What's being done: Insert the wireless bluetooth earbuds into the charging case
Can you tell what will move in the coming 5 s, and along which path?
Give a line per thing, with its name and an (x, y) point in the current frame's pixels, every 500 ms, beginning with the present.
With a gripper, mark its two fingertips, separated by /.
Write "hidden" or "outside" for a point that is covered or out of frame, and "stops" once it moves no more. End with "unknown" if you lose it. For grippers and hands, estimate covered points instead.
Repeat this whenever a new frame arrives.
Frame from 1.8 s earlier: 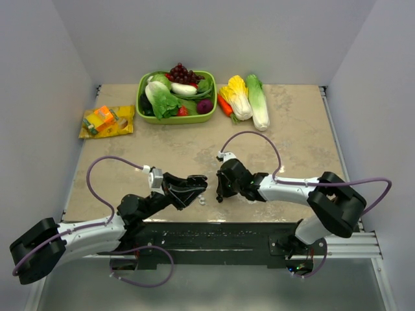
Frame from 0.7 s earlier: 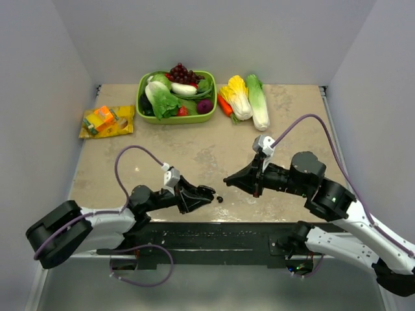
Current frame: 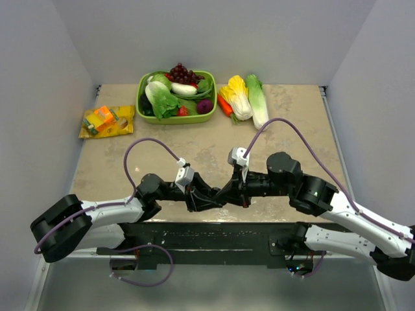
black charging case: (215, 194) (217, 194) (218, 194) (218, 194) (220, 194) (222, 194) (213, 193) (205, 188) (204, 187) (205, 190) (204, 191)
robot's left gripper: (223, 198)/(222, 205) (224, 199)/(223, 206) (225, 197)/(224, 204) (225, 197)/(224, 204) (226, 197)/(225, 204) (227, 196)/(226, 203) (218, 195)/(217, 203) (208, 189)/(210, 195) (209, 188)/(210, 194) (210, 192)/(211, 199) (209, 192)/(210, 199)
robot's right gripper: (215, 197)/(216, 196) (215, 195)/(215, 195) (216, 192)/(216, 191) (215, 192)/(215, 192) (213, 194)/(215, 190) (215, 185)/(223, 173) (225, 177)/(237, 170) (225, 179)/(225, 179) (215, 189)/(215, 189) (214, 190)/(214, 190) (217, 190)/(221, 186)

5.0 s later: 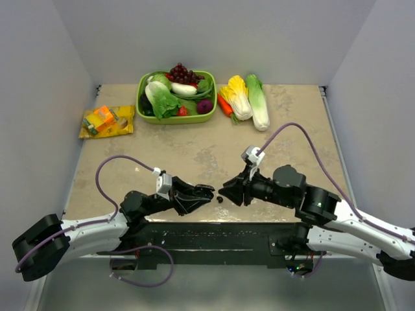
black earbud: (220, 199) (220, 199) (220, 199) (220, 199) hidden hidden hidden (231, 185) (228, 185) (223, 186) (223, 186)
robot's right gripper: (219, 190)/(223, 185) (223, 201)/(228, 198) (226, 195)/(229, 194) (218, 201)/(218, 201) (220, 200)/(220, 200) (226, 195)/(232, 193) (230, 190)/(235, 189) (236, 182)/(241, 181) (229, 180)/(232, 179) (226, 179)/(231, 178) (222, 187)/(222, 187)

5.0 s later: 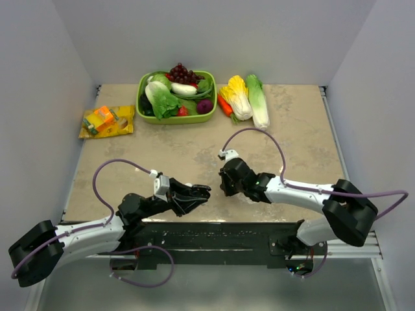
black earbud: (223, 186) (223, 186) (223, 186) (223, 186) (223, 186) (220, 186) (215, 187) stops

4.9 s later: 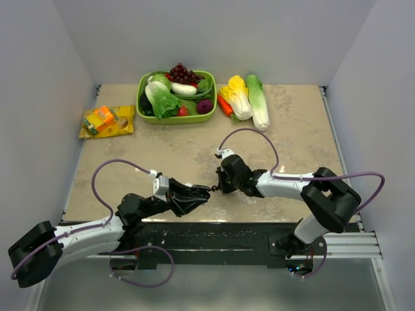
robot's right gripper: (219, 187)/(219, 187) (221, 185)/(221, 185) (215, 186)/(215, 186) (211, 194)/(211, 194) (212, 196)/(217, 194) (208, 196)/(214, 194) (205, 196)/(211, 193) (205, 195)/(205, 195) (210, 191)/(210, 191) (208, 193)/(214, 190) (205, 196)/(211, 193)

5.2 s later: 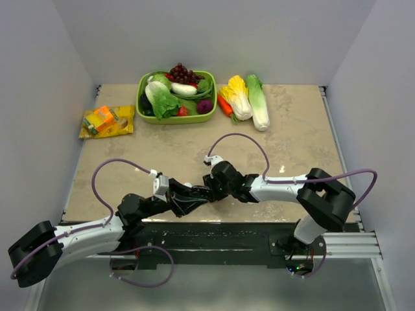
black charging case: (201, 192) (200, 192) (200, 192) (200, 191) (205, 195) (212, 200) (216, 198) stops
black earbud: hidden hidden hidden hidden (228, 180) (222, 196) hidden hidden hidden hidden hidden
robot's left gripper: (206, 193)/(207, 199) (205, 193)/(207, 199) (205, 193)/(207, 199) (205, 192)/(207, 199) (210, 201)/(211, 207) (218, 202)/(217, 209) (221, 202)/(220, 209) (221, 202)/(220, 209) (221, 201)/(220, 209) stops
robot's right gripper: (205, 196)/(211, 193) (201, 197)/(207, 194) (202, 195)/(202, 195) (216, 183)/(216, 183) (230, 175)/(230, 174) (223, 201)/(223, 200) (222, 204)/(222, 204) (222, 201)/(222, 201) (221, 200)/(221, 200) (220, 201)/(220, 200) (224, 198)/(228, 189)

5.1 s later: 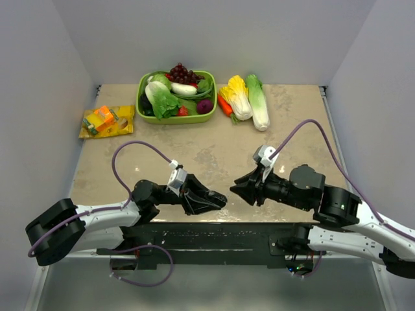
black charging case: (217, 198) (217, 199) (218, 190) (217, 175) (213, 167) (209, 158) stops
robot's left gripper: (222, 200)/(221, 207) (222, 200)/(221, 207) (222, 199)/(221, 206) (219, 158)/(224, 160) (215, 156)/(220, 157) (189, 154)/(208, 154) (161, 177)/(178, 172) (169, 185)/(188, 186) (174, 184)/(177, 184) (181, 196)/(181, 196) (188, 196)/(189, 196)
robot's right gripper: (229, 187)/(233, 181) (220, 185)/(224, 181) (216, 191)/(219, 186) (230, 180)/(237, 177) (229, 183)/(237, 181) (230, 184)/(240, 181) (226, 189)/(235, 186) (219, 195)/(226, 192) (212, 198)/(212, 198) (213, 196)/(214, 195) (216, 195)/(217, 194)

